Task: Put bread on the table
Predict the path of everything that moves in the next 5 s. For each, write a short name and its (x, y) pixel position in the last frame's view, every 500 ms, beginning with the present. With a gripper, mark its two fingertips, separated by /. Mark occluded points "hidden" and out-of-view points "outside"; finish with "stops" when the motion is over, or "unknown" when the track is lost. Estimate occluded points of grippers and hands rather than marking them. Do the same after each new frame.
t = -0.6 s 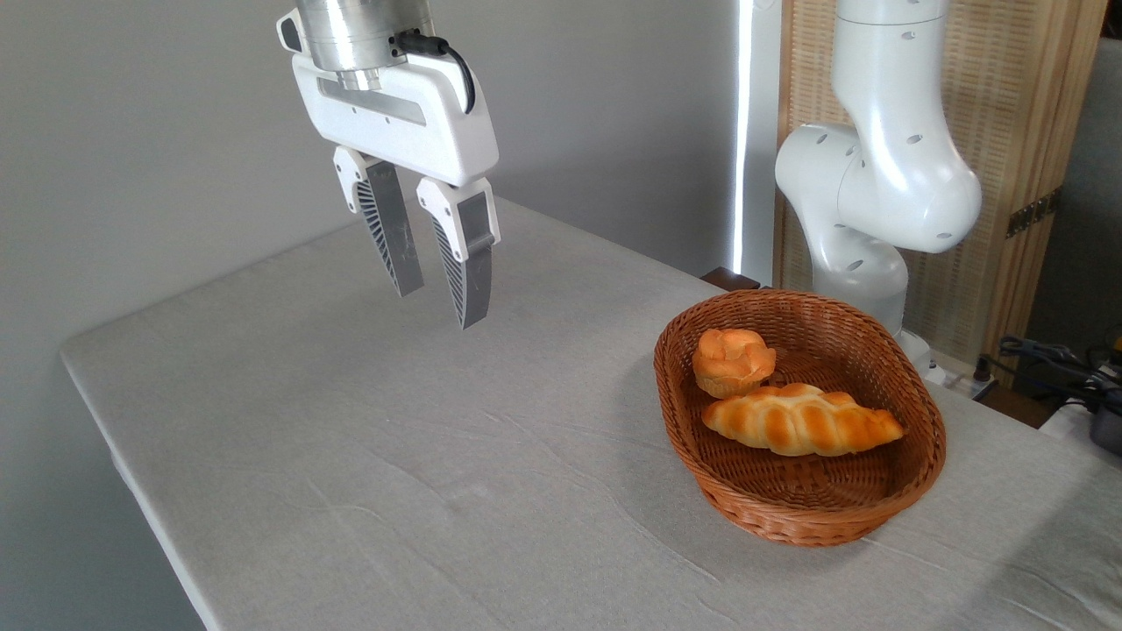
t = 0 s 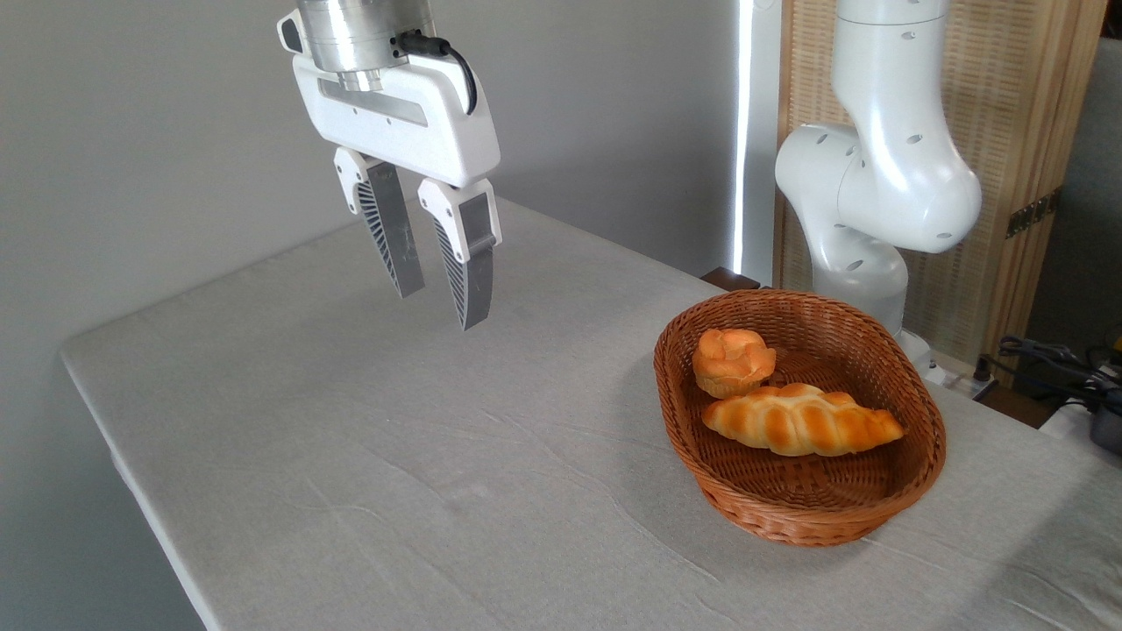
small round bread muffin: (733, 363) (733, 363) (733, 363) (733, 363) (733, 363) (733, 363) (733, 364) (685, 342) (563, 286) (387, 338) (385, 369)
robot gripper: (412, 291)/(475, 326) (510, 300)/(563, 343) (607, 308)/(652, 360) (688, 318)/(724, 374) (700, 329)/(731, 380) (712, 340)/(739, 386) (721, 350)/(740, 384) (676, 333)/(686, 352) (556, 279)/(559, 294) (379, 333)/(386, 349) (370, 350)/(379, 372)

